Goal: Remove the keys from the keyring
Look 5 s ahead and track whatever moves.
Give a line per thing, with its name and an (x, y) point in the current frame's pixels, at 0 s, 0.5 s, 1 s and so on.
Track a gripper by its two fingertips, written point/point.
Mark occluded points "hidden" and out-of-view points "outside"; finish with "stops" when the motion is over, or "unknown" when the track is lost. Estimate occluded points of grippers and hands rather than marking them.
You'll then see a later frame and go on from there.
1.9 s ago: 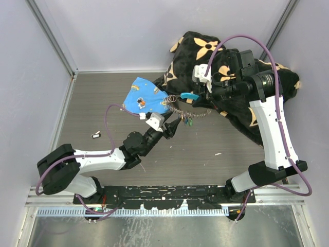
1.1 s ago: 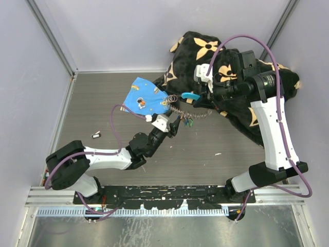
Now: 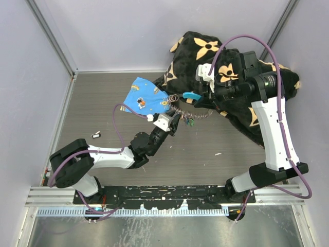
large keyring with blue handle and keys: (190, 107) (191, 106) (191, 106) (190, 107) (188, 111) (182, 125) (166, 145) (156, 152) (160, 145) (161, 144) (167, 143)
robot's left gripper: (177, 110)/(181, 113) (180, 113)/(181, 114) (179, 118)/(180, 118) (179, 122)/(180, 122) (174, 124)/(175, 124) (170, 128)/(170, 129) (161, 142)/(162, 143) (154, 143)/(155, 144) (155, 143)/(155, 144) (155, 141)/(155, 142) (156, 139)/(156, 140)
robot's right gripper: (195, 105)/(195, 104) (196, 104)/(196, 103) (196, 103)/(196, 103) (195, 105)/(195, 105) (192, 109)/(193, 108) (187, 117)/(188, 115) (188, 119)/(189, 111) (185, 134)/(181, 121) (182, 140)/(177, 126) (180, 139)/(176, 127) (177, 137)/(174, 126)

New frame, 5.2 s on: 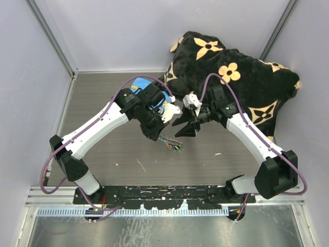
large keyring with blue handle and keys: (170, 143) (171, 143) (172, 139) (174, 139) (172, 138) (173, 140) (176, 144) (177, 144) (175, 143) (171, 140) (168, 139)
robot's left gripper: (156, 139)/(156, 140) (159, 138)/(159, 139) (167, 133)/(167, 134) (169, 133)/(169, 133) (169, 132)/(169, 133) (168, 134)/(169, 134) (169, 136)/(170, 137) (169, 136)/(170, 137) (168, 137)/(169, 138) (167, 137)/(168, 138) (163, 137)/(164, 137)
robot's right gripper: (175, 135)/(172, 125) (179, 127)/(177, 119) (174, 130)/(171, 121) (170, 129)/(168, 122) (169, 127)/(168, 126) (169, 127)/(169, 127) (169, 129)/(169, 129) (169, 130)/(169, 130) (169, 130)/(169, 130) (169, 129)/(169, 129) (170, 134)/(168, 128)

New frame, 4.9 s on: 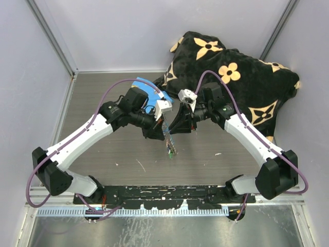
large keyring with blue handle and keys: (169, 138) (167, 141) (166, 144) (167, 143) (169, 142) (171, 133) (172, 122) (173, 119) (174, 117) (173, 114) (172, 114)
robot's left gripper: (164, 138)/(164, 138) (163, 138)/(163, 139) (163, 138)/(163, 139) (163, 138)/(163, 139) (163, 138)/(164, 139) (153, 133)/(160, 143) (150, 112)/(158, 118) (157, 104)/(162, 107) (163, 99)/(166, 100) (166, 98)/(169, 98) (168, 98)/(168, 99)
robot's right gripper: (170, 132)/(169, 128) (170, 133)/(167, 126) (167, 134)/(165, 129) (165, 132)/(164, 130) (165, 131)/(165, 131) (170, 123)/(170, 123) (170, 108)/(170, 108) (170, 100)/(170, 100) stops

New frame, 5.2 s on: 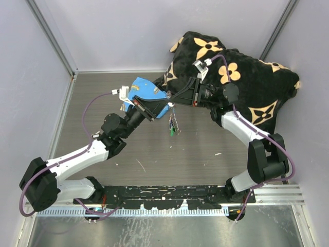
large keyring with blue handle and keys: (172, 114) (160, 113) (159, 118) (162, 129) (165, 131) (168, 132) (170, 132) (170, 132) (168, 129) stops
robot's left gripper: (167, 99)/(167, 99) (158, 97)/(158, 98) (157, 106)/(157, 107) (163, 114)/(163, 115) (166, 116)/(166, 117) (170, 114)/(170, 114) (169, 111)/(169, 112) (169, 111)/(169, 112) (169, 112)/(169, 112) (169, 111)/(170, 112) (166, 112)/(166, 112)
robot's right gripper: (170, 100)/(169, 99) (175, 104)/(175, 94) (173, 120)/(172, 107) (171, 121)/(169, 113) (172, 127)/(170, 119) (171, 127)/(169, 120) (171, 126)/(169, 121) (171, 125)/(170, 122) (171, 124)/(170, 122) (170, 122)/(170, 122) (171, 120)/(171, 120)

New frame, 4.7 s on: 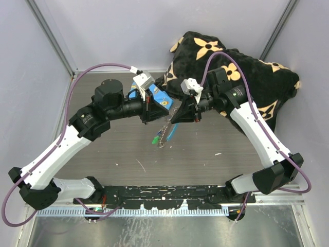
large keyring with blue handle and keys: (168, 128) (168, 127) (169, 126) (173, 129) (171, 134) (169, 135) (159, 144) (160, 139) (162, 138) (166, 140) (167, 137)
robot's left gripper: (168, 112)/(169, 112) (166, 111)/(167, 112) (165, 114)/(165, 114) (162, 119)/(163, 120) (163, 122)/(164, 123) (161, 123)/(161, 123) (159, 125)/(160, 125) (159, 123)/(159, 123) (162, 124)/(162, 124) stops
robot's right gripper: (171, 121)/(171, 121) (171, 119)/(171, 119) (171, 121)/(171, 121) (173, 121)/(173, 121) (173, 123)/(173, 123) (173, 124)/(173, 124) (172, 130)/(171, 126) (172, 131)/(169, 124) (170, 131)/(167, 123) (169, 132)/(166, 125) (167, 133)/(165, 127)

